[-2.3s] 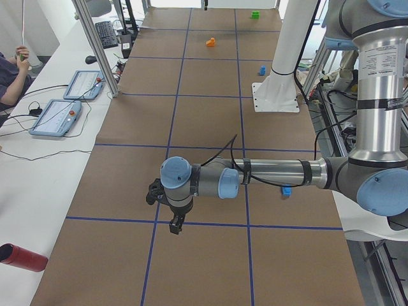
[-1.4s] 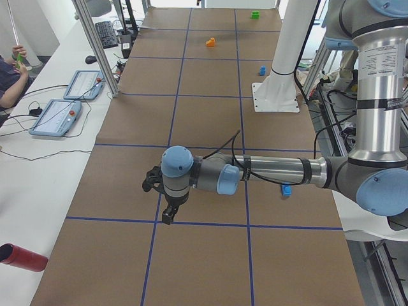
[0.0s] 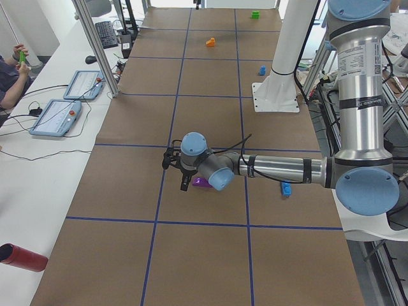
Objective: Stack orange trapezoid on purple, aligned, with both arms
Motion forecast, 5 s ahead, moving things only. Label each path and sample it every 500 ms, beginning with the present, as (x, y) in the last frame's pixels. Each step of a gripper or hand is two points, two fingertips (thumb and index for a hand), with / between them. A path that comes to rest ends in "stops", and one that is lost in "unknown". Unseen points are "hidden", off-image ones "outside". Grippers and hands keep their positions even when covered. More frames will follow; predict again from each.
purple trapezoid block: (203, 182) (203, 182) (203, 182) (203, 178) (203, 171) (203, 138) (203, 105) (202, 95) (200, 91) stops
green-handled reacher stick: (15, 38) (16, 43) (16, 48) (17, 51) (17, 52) (17, 53) (18, 55) (18, 55) (19, 55) (19, 54) (23, 51)
hand on the right: (18, 66)/(24, 62) (22, 65)/(28, 63) (25, 65)/(31, 63) (26, 65)/(32, 64) (27, 65)/(33, 64) (28, 65)/(33, 64) (28, 65)/(34, 64) outside outside outside outside
robot's left gripper: (186, 186)/(191, 168) (194, 187)/(199, 172) (199, 188)/(202, 178) (202, 187)/(204, 181) (202, 169)/(204, 164) (199, 132)/(200, 127) (203, 104)/(204, 100) (203, 94)/(203, 91) (201, 92)/(201, 88) (199, 94)/(200, 90) (199, 95)/(200, 92)

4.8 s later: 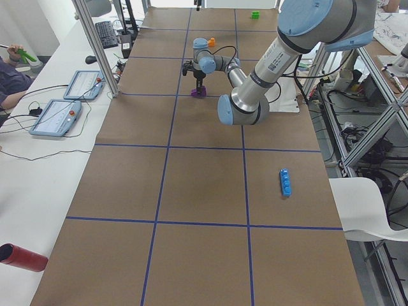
green-handled reacher stick: (19, 52) (31, 48) (43, 45) (55, 41) (62, 40) (66, 41) (69, 43) stops
hand on the left: (17, 47)/(23, 49) (27, 46)/(33, 49) (38, 45)/(44, 48) (49, 44)/(54, 48) (55, 43)/(61, 46) (51, 51)/(57, 54) (37, 69)/(42, 72) (33, 74)/(38, 76) stops
robot's left gripper: (199, 95)/(200, 91) (199, 96)/(200, 93) (199, 97)/(200, 94) (199, 98)/(200, 90) (195, 101)/(198, 91) (190, 118)/(197, 106) stops
robot's right gripper: (198, 12)/(195, 7) (198, 13)/(195, 7) (198, 13)/(196, 7) (198, 13)/(196, 7) (198, 19)/(196, 14) (202, 32)/(201, 28) (208, 41)/(208, 36) (212, 44)/(212, 39) (213, 45)/(213, 42) (212, 45)/(212, 43) (203, 50)/(202, 48)

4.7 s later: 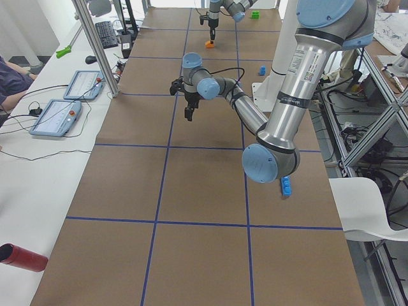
robot's right gripper: (210, 46)/(209, 44) (200, 54)/(200, 52) (204, 72)/(204, 70) (204, 84)/(205, 81) (204, 86)/(204, 83) (203, 88)/(204, 84) (204, 89)/(204, 86) (205, 91)/(205, 88) (205, 94)/(206, 90) (202, 94)/(203, 85) (191, 77)/(193, 68)

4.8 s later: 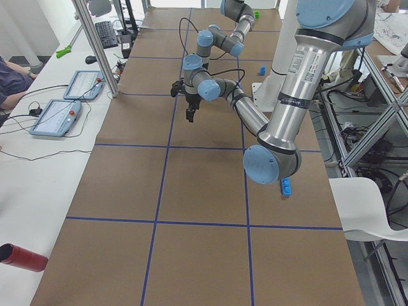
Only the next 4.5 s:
robot's left gripper: (191, 122)/(197, 110) (189, 128)/(195, 116) (179, 144)/(188, 131) (173, 170)/(184, 155) (173, 207)/(184, 187) (180, 220)/(189, 198) (184, 218)/(192, 197) stops
robot's right gripper: (195, 85)/(197, 76) (187, 59)/(187, 52) (188, 29)/(185, 23) (196, 12)/(192, 6) (205, 6)/(203, 1) (206, 6)/(205, 1) (205, 7)/(204, 1) stops

